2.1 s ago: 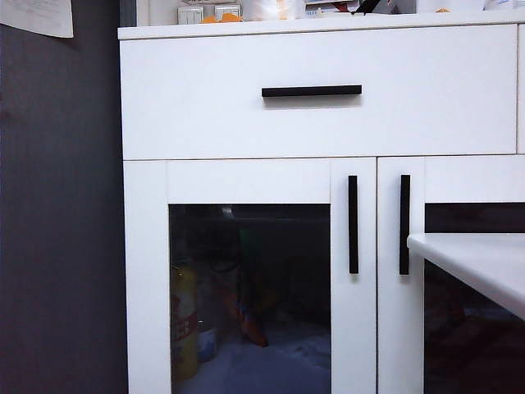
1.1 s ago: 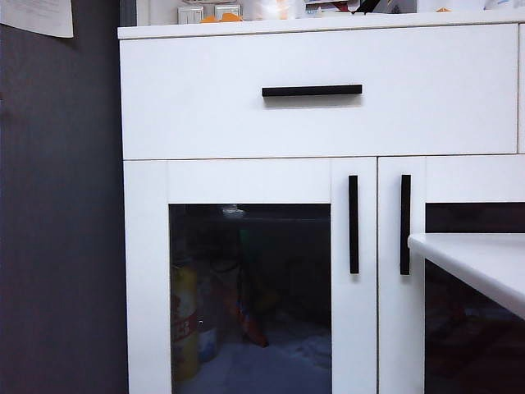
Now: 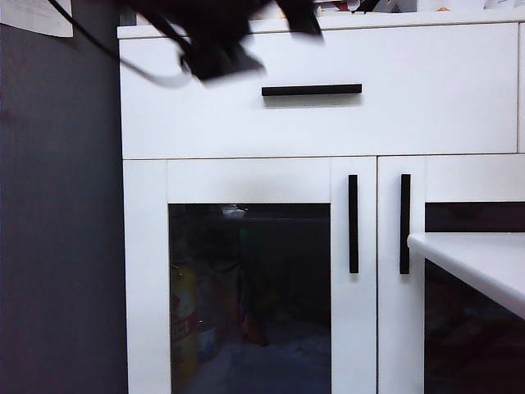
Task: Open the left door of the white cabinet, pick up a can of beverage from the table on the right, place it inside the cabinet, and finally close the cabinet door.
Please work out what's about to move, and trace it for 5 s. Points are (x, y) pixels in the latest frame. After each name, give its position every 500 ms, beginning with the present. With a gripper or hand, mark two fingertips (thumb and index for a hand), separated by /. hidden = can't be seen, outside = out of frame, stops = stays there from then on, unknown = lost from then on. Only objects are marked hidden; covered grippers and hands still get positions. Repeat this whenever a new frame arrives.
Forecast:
robot's left gripper: (261, 67)/(318, 39) (308, 148)/(364, 129) (340, 177)/(397, 164) (332, 212)/(388, 204) (320, 204)/(374, 196) (343, 202)/(363, 199) (358, 199)/(362, 198) (358, 199)/(363, 198) (358, 199)/(363, 198) (359, 200)/(364, 199) (357, 199)/(358, 198)
robot's right gripper: outside outside outside/(485, 17) outside/(461, 27) (423, 14)/(462, 46) (424, 18)/(463, 49) (432, 20)/(472, 50) (432, 9)/(472, 34) (432, 7)/(473, 34) (433, 9)/(474, 36) (433, 12)/(475, 39)

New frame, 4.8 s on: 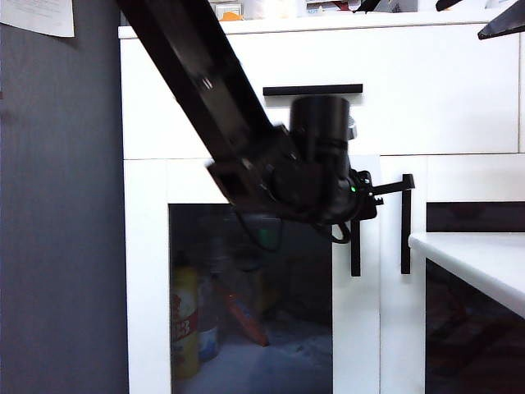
robot's left gripper: (356, 202)/(361, 201) (347, 178)/(349, 177) (347, 188)/(349, 188) (347, 188)/(349, 187) (351, 204)/(374, 199) (334, 202)/(384, 196) (338, 210)/(377, 206) (340, 209)/(364, 206) (355, 208)/(360, 207) stops

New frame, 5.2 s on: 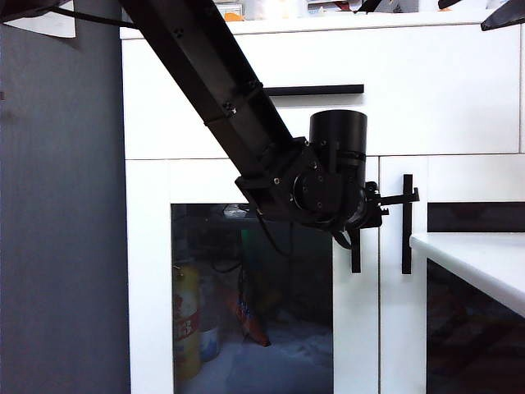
white cabinet door with glass panel: (251, 277) (251, 277) (250, 276) (249, 275) (247, 274) (243, 273) (233, 271) (211, 268) (137, 265) (76, 264) (68, 269)
robot's left gripper: (355, 208)/(360, 207) (356, 208)/(361, 207) (352, 211)/(357, 211) (338, 217)/(343, 217) (321, 213)/(327, 212) (308, 211)/(313, 211) (285, 161)/(291, 161) outside outside stops
robot's right gripper: (435, 9)/(478, 30) (435, 9)/(478, 30) (434, 9)/(476, 30) (427, 34)/(468, 55) (396, 129)/(397, 130) (347, 181)/(348, 182) (318, 169)/(319, 171) (259, 168)/(260, 170) (142, 160)/(144, 162) (61, 157)/(64, 160) (13, 136)/(16, 139)

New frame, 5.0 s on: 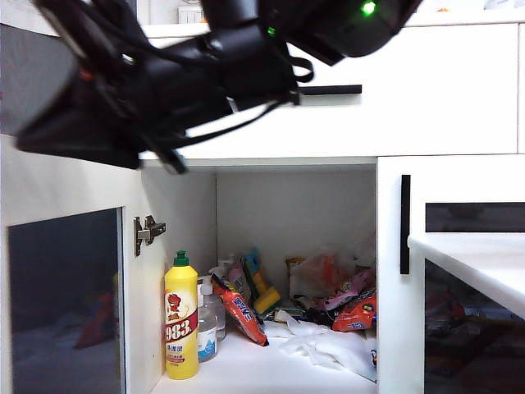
robot's left gripper: outside outside outside outside outside (268, 16)/outside (266, 24)/outside (266, 25)/outside (265, 29)/outside (265, 30)/outside (263, 35)/outside
robot's right gripper: (15, 137)/(18, 139) outside outside outside outside outside outside outside outside outside outside

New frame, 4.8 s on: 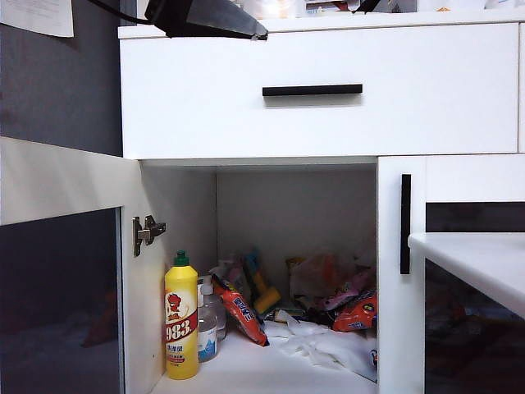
red beverage can: hidden hidden hidden (504, 103) (414, 135) (339, 193) (311, 249) (314, 282) (292, 276) (284, 290) (289, 292)
human hand: outside outside outside outside outside outside outside outside outside (354, 234)/(476, 205) (358, 244)/(461, 210)
robot's left gripper: (263, 34)/outside (262, 39)/outside (262, 40)/outside (232, 33)/outside outside outside outside outside (17, 15)/(79, 8) (14, 22)/(76, 16) (9, 32)/(64, 35)
robot's right gripper: outside outside outside (464, 57)/(517, 55) (372, 91)/(417, 99) (296, 155)/(333, 162) (276, 215)/(310, 213) (283, 244)/(312, 239) (266, 247)/(294, 243) (264, 259)/(290, 257) (261, 260)/(286, 257)

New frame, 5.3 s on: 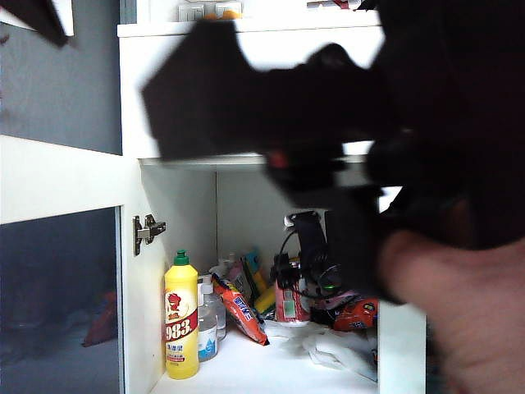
red beverage can: (292, 293) (300, 283) (300, 287) (298, 322) (297, 336) (297, 336) (297, 337) (296, 337) stops
human hand: (361, 250)/(451, 213) (418, 245)/(504, 219) (399, 236)/(499, 216) (378, 236)/(471, 221) (406, 271)/(488, 253) outside outside outside outside outside outside
robot's left gripper: (5, 42)/(60, 48) (3, 68)/(57, 79) (9, 62)/(63, 73) (10, 62)/(64, 72) (13, 58)/(67, 69) (13, 56)/(68, 66) (13, 56)/(67, 66) (16, 52)/(71, 61) (14, 51)/(70, 61) (9, 43)/(67, 54) (9, 43)/(67, 55)
robot's right gripper: (271, 266)/(297, 261) (289, 259)/(315, 253) (283, 256)/(308, 252) (280, 248)/(313, 243) (266, 260)/(298, 263) (260, 292)/(290, 304) (263, 292)/(292, 304) (263, 292)/(292, 304) (262, 297)/(280, 298) (266, 294)/(282, 290) (255, 287)/(271, 283)

